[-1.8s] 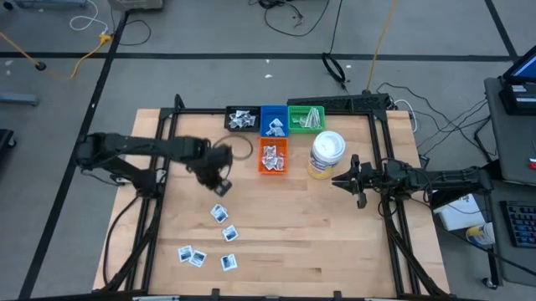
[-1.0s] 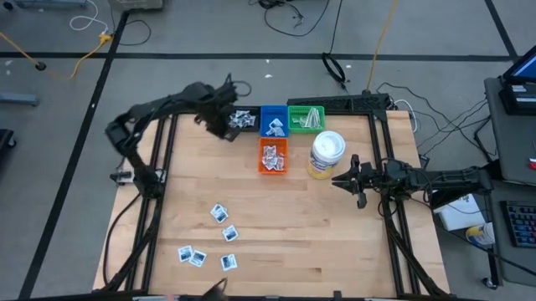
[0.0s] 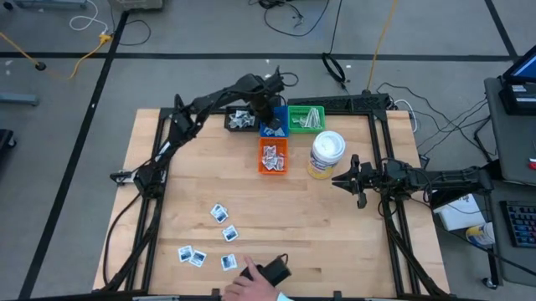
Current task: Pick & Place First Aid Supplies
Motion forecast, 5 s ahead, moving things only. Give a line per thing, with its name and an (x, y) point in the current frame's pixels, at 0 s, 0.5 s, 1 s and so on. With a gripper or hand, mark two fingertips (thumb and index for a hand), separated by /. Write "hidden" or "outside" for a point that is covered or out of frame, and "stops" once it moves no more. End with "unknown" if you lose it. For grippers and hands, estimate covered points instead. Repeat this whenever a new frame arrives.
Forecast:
human hand: (260, 273)/(246, 257) (259, 275)/(239, 261) (244, 286)/(209, 292) outside outside outside outside outside outside outside outside
robot's left gripper: (270, 127)/(271, 128) (268, 125)/(272, 129) (262, 122)/(270, 127) (257, 142)/(265, 148) (231, 169)/(241, 174) (209, 189)/(220, 193) (198, 220)/(209, 226) (180, 248)/(190, 256) (181, 246)/(192, 255) (183, 248)/(191, 254) (190, 250)/(190, 250)

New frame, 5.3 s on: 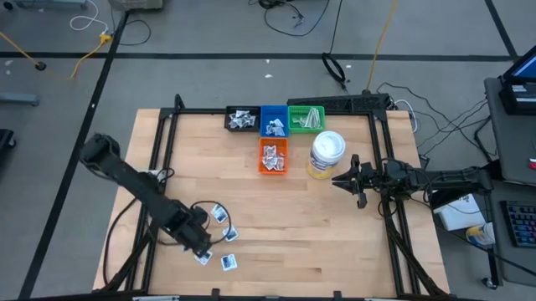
blue and white wipe packet: (186, 245) hidden (208, 176) (216, 153) (244, 128) (267, 116) (272, 124) stops
human hand: outside outside outside outside outside (247, 279)/(229, 265) (255, 276)/(236, 261) (246, 278)/(222, 264) (236, 286)/(205, 284) outside outside
robot's left gripper: (191, 243)/(192, 243) (198, 231)/(198, 231) (213, 182)/(213, 182) (212, 152)/(212, 153) (244, 120)/(245, 120) (276, 112)/(276, 112) (272, 116)/(277, 119) (256, 114)/(267, 118) (243, 125)/(252, 130) (217, 167)/(228, 171) (195, 195)/(207, 200)

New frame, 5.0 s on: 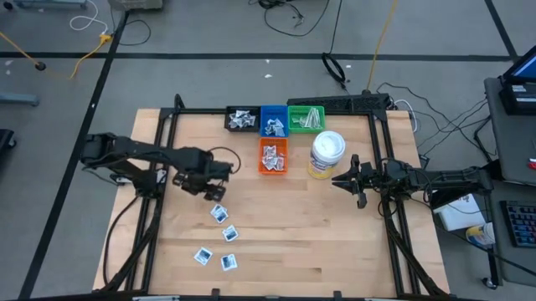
blue and white wipe packet: (203, 256) (203, 256) (203, 256) (203, 256) hidden hidden hidden (209, 173) (231, 150) (259, 121) (269, 123)
human hand: outside outside outside outside outside outside outside outside outside (234, 290)/(213, 283) (247, 283)/(225, 275)
robot's left gripper: (195, 195)/(207, 200) (197, 228)/(206, 237) (190, 243)/(197, 254) (198, 247)/(206, 257) (201, 253)/(202, 254) (201, 244)/(201, 244) (202, 216)/(202, 216) (211, 177)/(211, 177) (224, 146)/(224, 146) (261, 118)/(261, 118) (274, 117)/(275, 118)

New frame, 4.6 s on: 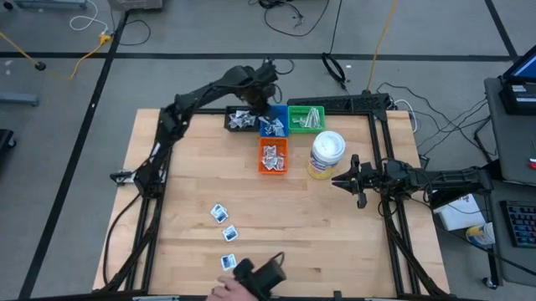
robot's left gripper: (266, 115)/(266, 115) (273, 116)/(275, 118) (261, 118)/(272, 124) (243, 132)/(256, 139) (241, 164)/(254, 171) (230, 201)/(243, 209) (224, 221)/(237, 230) (222, 226)/(234, 236) (229, 233)/(238, 241) (234, 239)/(234, 240) (235, 218)/(235, 218)

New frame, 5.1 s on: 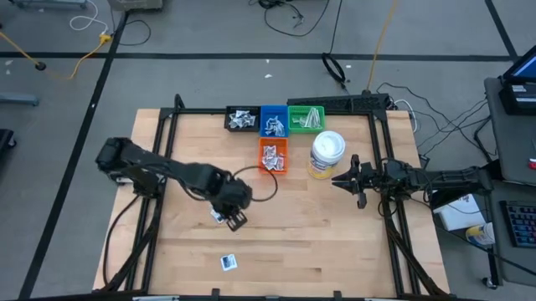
blue and white wipe packet: hidden hidden hidden (261, 113) (265, 117) (268, 127) (271, 127) hidden hidden (271, 127) (271, 127)
human hand: outside outside outside (237, 277)/(214, 263) (248, 272)/(228, 259) (254, 271)/(237, 257) (254, 273)/(232, 259) outside outside outside outside
robot's left gripper: (233, 213)/(233, 214) (223, 166)/(223, 166) (223, 140)/(223, 140) (250, 120)/(250, 120) (270, 116)/(270, 116) (270, 123)/(273, 125) (267, 110)/(276, 116) (257, 136)/(266, 143) (267, 176)/(273, 187) (259, 222)/(262, 236) (240, 243)/(248, 256)

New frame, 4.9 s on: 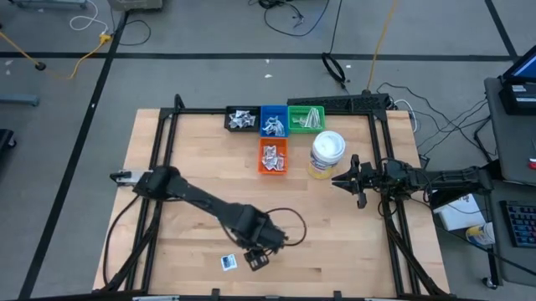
blue and white wipe packet: (229, 263) (229, 263) (229, 263) (229, 263) hidden hidden (228, 222) (229, 171) (242, 140) (260, 126) (270, 126)
human hand: outside outside outside outside outside outside outside outside (232, 283)/(214, 269) (245, 278)/(227, 263) (254, 275)/(234, 260)
robot's left gripper: (246, 240)/(252, 254) (224, 252)/(234, 263) (225, 255)/(235, 264) (227, 257)/(233, 263) (231, 259)/(232, 259) (233, 243)/(233, 243) (231, 222)/(231, 222) (231, 169)/(231, 169) (236, 136)/(236, 136) (259, 120)/(259, 120) (270, 119)/(271, 120)

